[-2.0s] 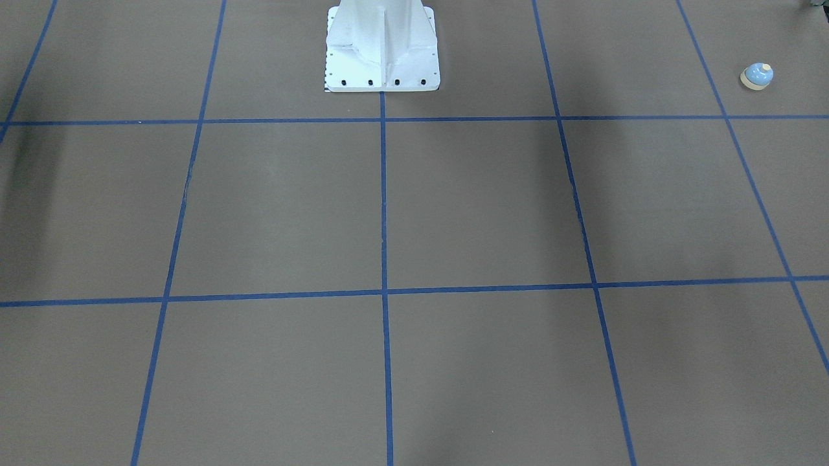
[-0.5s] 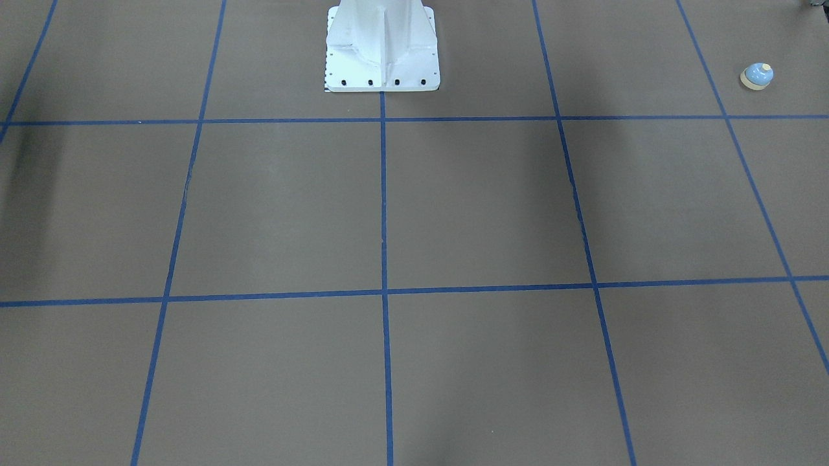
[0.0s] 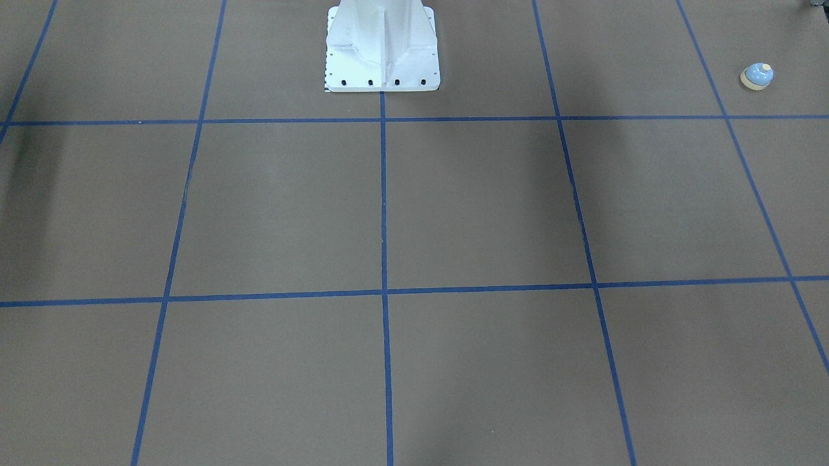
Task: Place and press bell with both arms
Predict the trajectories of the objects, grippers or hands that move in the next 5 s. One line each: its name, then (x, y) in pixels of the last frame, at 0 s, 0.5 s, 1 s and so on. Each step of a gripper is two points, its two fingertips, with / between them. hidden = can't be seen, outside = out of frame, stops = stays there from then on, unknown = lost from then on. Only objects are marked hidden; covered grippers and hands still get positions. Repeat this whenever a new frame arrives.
robot's left gripper: outside outside outside/(817, 102) (821, 82)/(783, 79) (800, 78)/(764, 74) (790, 86)/(755, 81) (779, 87)/(745, 81) (773, 84)/(740, 79) stops

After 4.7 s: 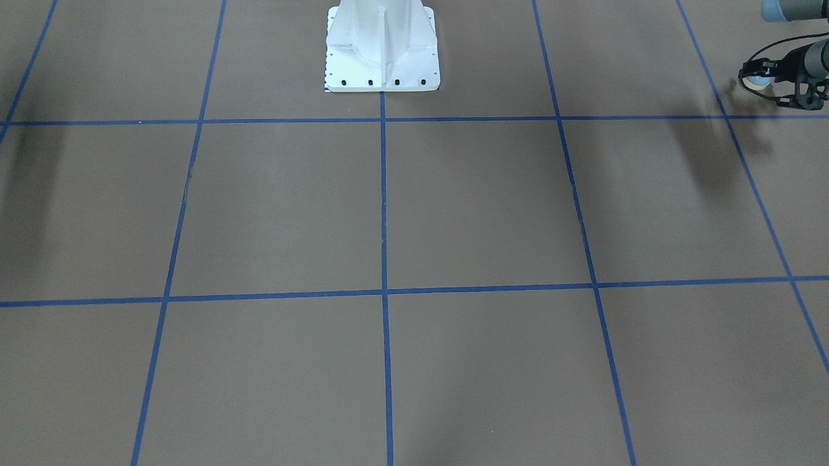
small blue bell: (756, 76) (756, 76) (756, 76) (752, 81) (748, 86) (735, 99) (679, 152) (624, 206) (542, 241) (440, 255) (413, 258)
robot's left gripper: (774, 78)/(742, 74) (773, 78)/(741, 74) (769, 78)/(742, 74) (766, 76)/(742, 72) (758, 72)/(733, 67) (751, 114)/(726, 110) (737, 169)/(708, 166) (681, 213)/(649, 215) (549, 238)/(516, 244) (457, 249)/(424, 257) (415, 250)/(383, 259)

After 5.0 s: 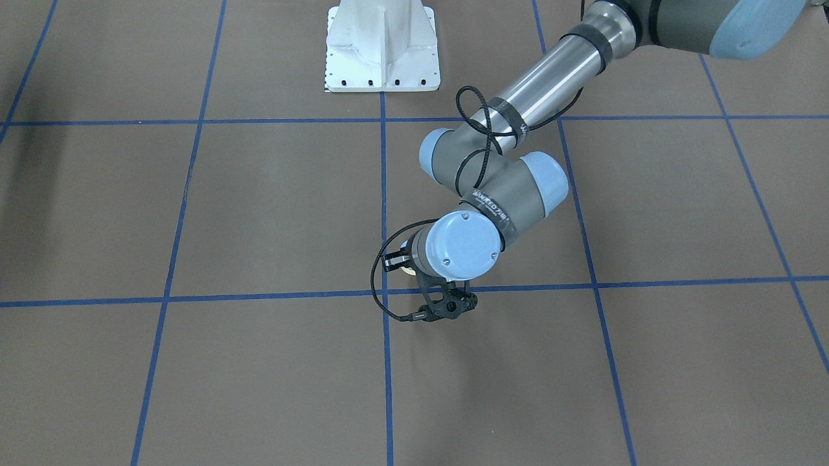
small blue bell: (413, 258) (400, 263) (387, 268) stops
robot's left gripper: (417, 250)/(384, 258) (402, 258)/(370, 266) (402, 254)/(363, 264) (402, 258)/(355, 268) (462, 291)/(411, 302) (620, 309)/(568, 308) (799, 274)/(744, 264) outside outside outside outside
robot's right gripper: outside outside outside outside outside outside (80, 214)/(21, 232) (195, 216)/(133, 230) (302, 205)/(244, 215) (366, 226)/(324, 231) (378, 255)/(374, 256)

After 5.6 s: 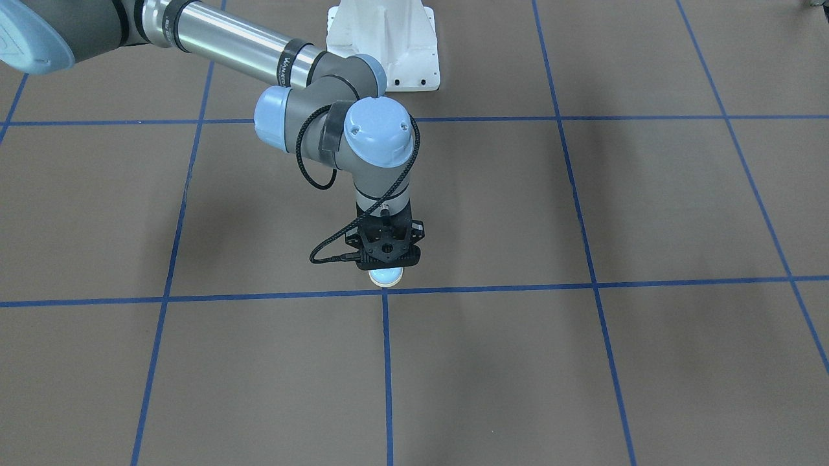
robot's right gripper: (387, 265)/(387, 265) (388, 273)/(388, 273) (387, 274)/(387, 274) (387, 273)/(387, 273) (387, 272)/(387, 272) (394, 268)/(394, 268) (362, 274)/(344, 277) (187, 291)/(123, 306) outside outside outside

